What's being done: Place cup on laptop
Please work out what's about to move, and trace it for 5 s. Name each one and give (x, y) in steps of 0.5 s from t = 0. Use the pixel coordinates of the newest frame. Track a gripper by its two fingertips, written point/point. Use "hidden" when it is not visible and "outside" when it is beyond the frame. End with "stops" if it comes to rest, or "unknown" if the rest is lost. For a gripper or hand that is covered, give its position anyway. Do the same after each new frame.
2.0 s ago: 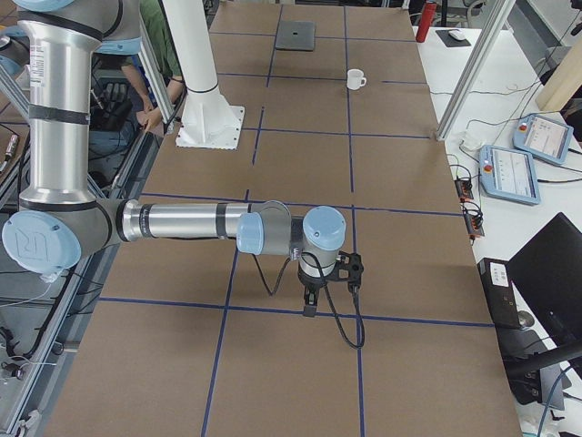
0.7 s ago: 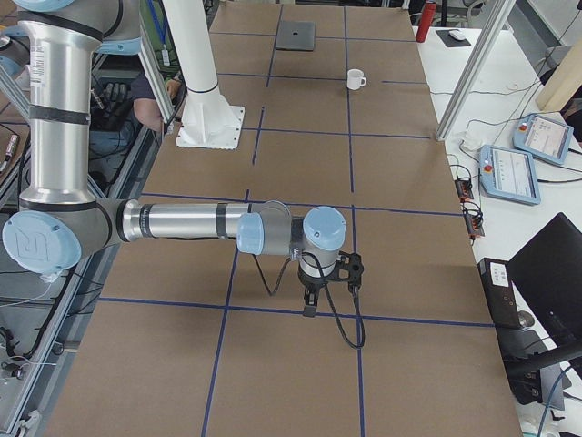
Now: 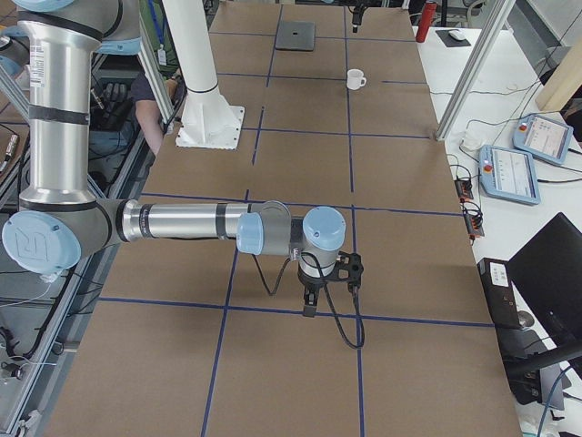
white cup: (356, 79) (356, 79) (355, 79) (354, 80) (353, 80) (351, 80) (355, 70) (361, 56) (344, 38) (322, 31) (308, 27)
robot's left gripper: (363, 31)/(360, 38) (374, 48)/(372, 57) (369, 68)/(367, 77) (362, 77)/(360, 86) (360, 80)/(358, 88) (360, 83)/(359, 87) (364, 80)/(363, 82) (369, 61)/(369, 62) (352, 41)/(352, 43) (330, 34)/(330, 35) (314, 30)/(314, 31)

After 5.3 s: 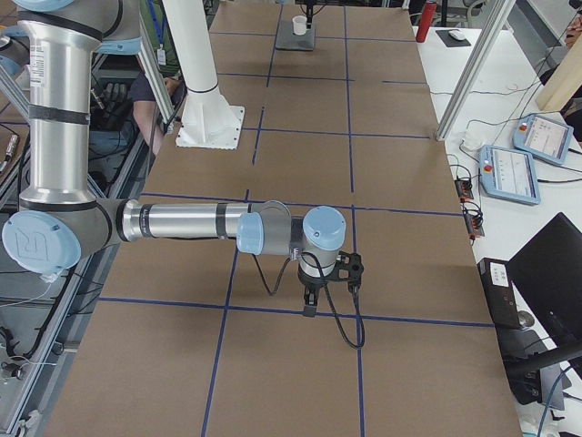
robot's left gripper: (308, 29)/(308, 30) (305, 30)/(305, 32) (307, 28)/(306, 31) (313, 17)/(313, 25) (333, 8)/(332, 16) outside outside outside stops

